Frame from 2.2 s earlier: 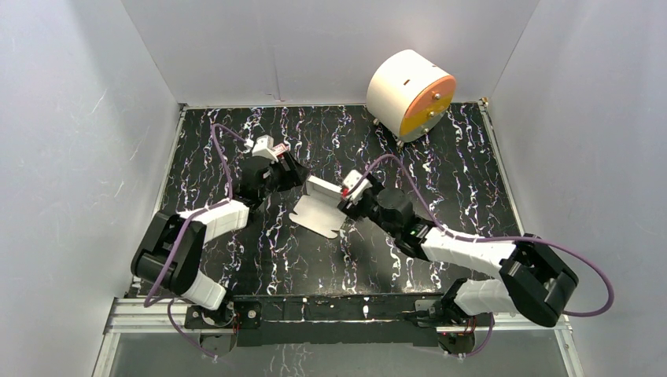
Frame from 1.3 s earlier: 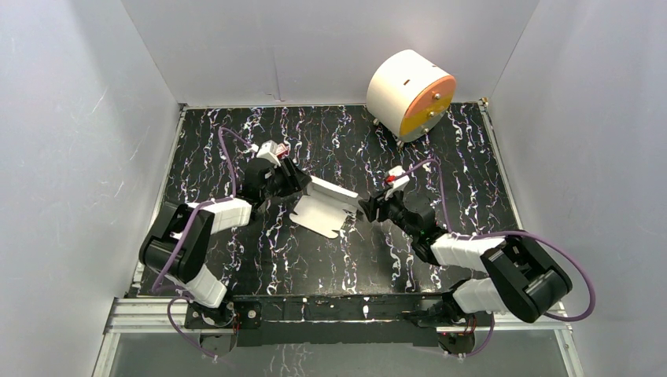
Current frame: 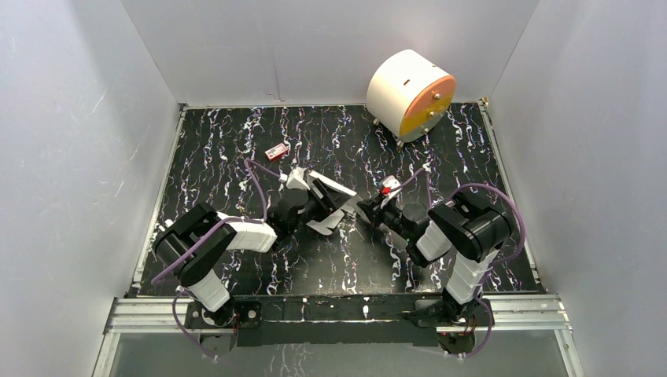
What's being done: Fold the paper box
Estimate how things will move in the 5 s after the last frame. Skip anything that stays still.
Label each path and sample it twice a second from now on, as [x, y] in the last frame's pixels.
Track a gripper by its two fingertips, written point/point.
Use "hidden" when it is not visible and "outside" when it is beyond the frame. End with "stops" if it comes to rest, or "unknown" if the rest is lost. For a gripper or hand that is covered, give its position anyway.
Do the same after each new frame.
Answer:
robot's left gripper: [338, 203]/[348, 195] [345, 196]/[353, 189] [350, 193]/[352, 192] [348, 196]/[350, 195] [345, 197]/[347, 197] [343, 195]/[344, 196] [331, 203]/[340, 210] [323, 207]/[339, 222] [329, 212]/[342, 232] [334, 210]/[346, 228] [340, 208]/[348, 219]

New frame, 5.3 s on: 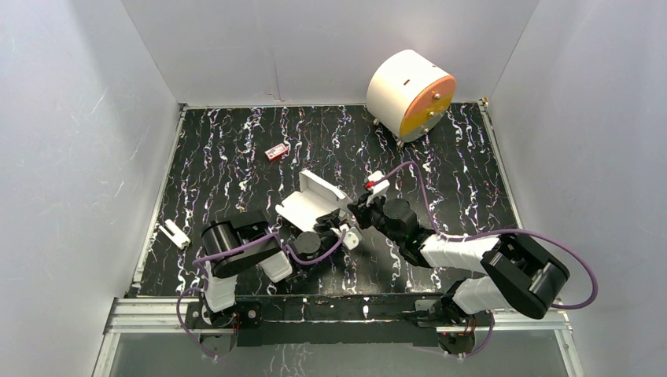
robot's left gripper: [340, 209]/[347, 218] [342, 206]/[345, 210] [335, 200]/[337, 201] [331, 195]/[332, 197] [324, 203]/[330, 206] [319, 205]/[335, 215] [325, 205]/[341, 220] [325, 203]/[339, 216] [331, 208]/[335, 212] [325, 204]/[328, 205] [325, 206]/[328, 207]

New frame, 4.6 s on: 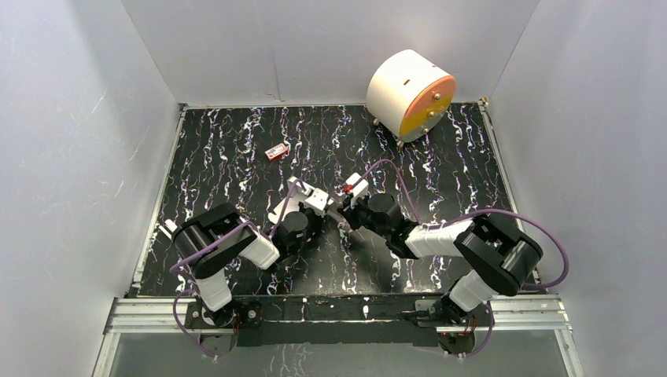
robot's left gripper: [325, 204]/[328, 205] [324, 206]/[327, 207] [319, 202]/[320, 203] [319, 202]/[321, 203] [320, 202]/[321, 203] [319, 201]/[320, 202] [318, 199]/[322, 200] [311, 194]/[322, 193] [316, 193]/[320, 193] [316, 193]/[319, 194] [310, 197]/[319, 200]
robot's right gripper: [338, 207]/[338, 207] [337, 206]/[337, 206] [333, 204]/[333, 204] [330, 206]/[333, 204] [325, 198]/[326, 198] stops

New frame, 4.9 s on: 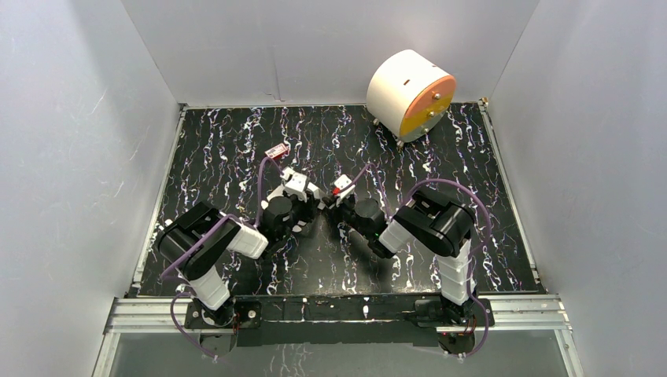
white paper box: [295, 201] [297, 198] [297, 198] [297, 194] [297, 190] [297, 186] stops
robot's left gripper: [312, 196]/[319, 198] [308, 203]/[323, 212] [310, 203]/[327, 215] [309, 195]/[322, 202] [312, 197]/[320, 199] [312, 196]/[319, 197] [308, 193]/[319, 193] [307, 186]/[319, 186] [307, 184]/[316, 184] [292, 177]/[306, 176] [291, 165]/[297, 159]

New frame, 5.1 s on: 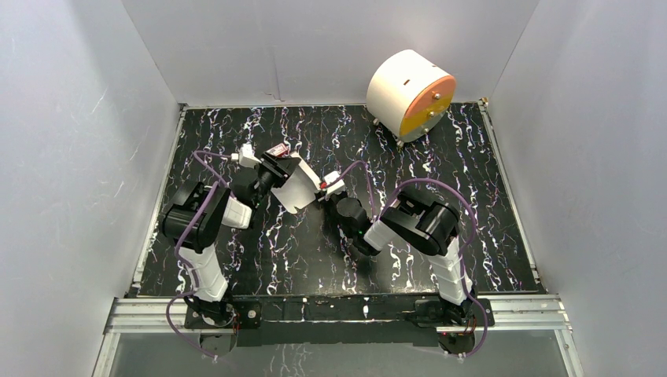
white paper box: [297, 183] [297, 186] [296, 192] [297, 198] [299, 193] [299, 192] [298, 193] [297, 195] [300, 202] [305, 207] [302, 202]
robot's left gripper: [295, 164]/[299, 158] [302, 162]/[302, 160] [298, 168]/[298, 167] [299, 180]/[299, 179] [309, 198]/[309, 197] [303, 188]/[306, 182] [295, 178]/[298, 170] [297, 167]/[297, 166] [294, 179]/[294, 178] [295, 188]/[295, 187] [309, 204]/[309, 204]

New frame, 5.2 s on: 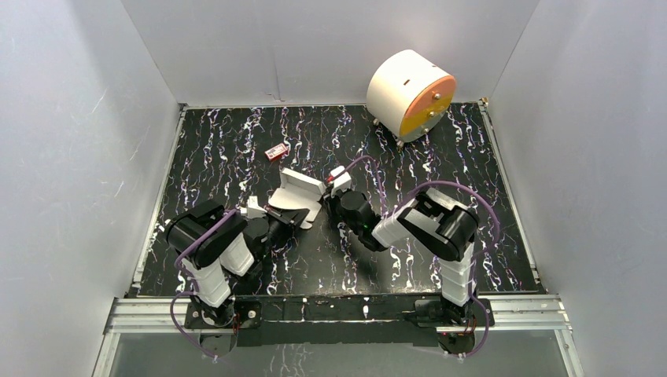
white paper box: [298, 197] [297, 195] [297, 196] [297, 196] [294, 203] [297, 213] [302, 218] [300, 210] [292, 200] stops
robot's left gripper: [308, 209]/[308, 208] [293, 190]/[295, 183] [297, 183]/[298, 176] [297, 174]/[297, 173] [292, 181]/[292, 180] [293, 192]/[293, 191] [296, 199]/[297, 198] [305, 209]/[305, 208] [294, 196]/[296, 192] [280, 190]/[285, 180] [288, 184]/[290, 180]

